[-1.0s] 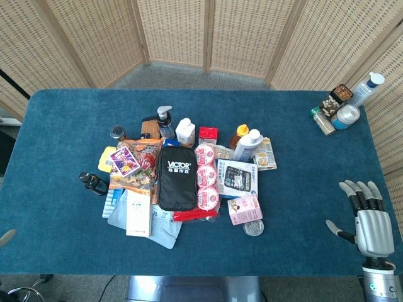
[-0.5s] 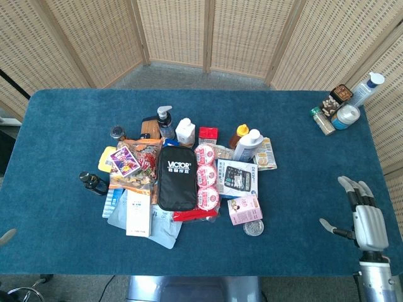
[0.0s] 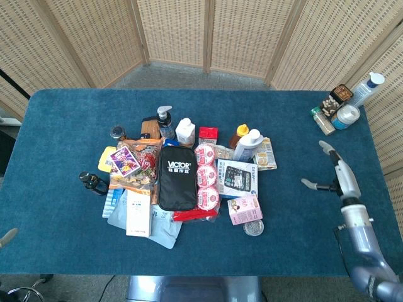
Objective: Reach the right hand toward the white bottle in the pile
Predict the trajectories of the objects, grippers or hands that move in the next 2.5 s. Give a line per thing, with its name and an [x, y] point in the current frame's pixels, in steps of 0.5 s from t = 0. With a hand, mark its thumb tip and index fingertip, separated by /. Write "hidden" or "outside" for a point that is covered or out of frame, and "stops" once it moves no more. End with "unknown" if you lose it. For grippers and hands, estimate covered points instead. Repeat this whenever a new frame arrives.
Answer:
left robot hand: [17, 229]/[0, 190] [20, 222]/[0, 184] [21, 218]/[0, 180] stops
right robot hand: [302, 180]/[320, 142] [278, 157]/[295, 122] [257, 155]/[269, 118] [246, 156]/[257, 120] [243, 156]/[251, 127] [245, 152]/[254, 137]

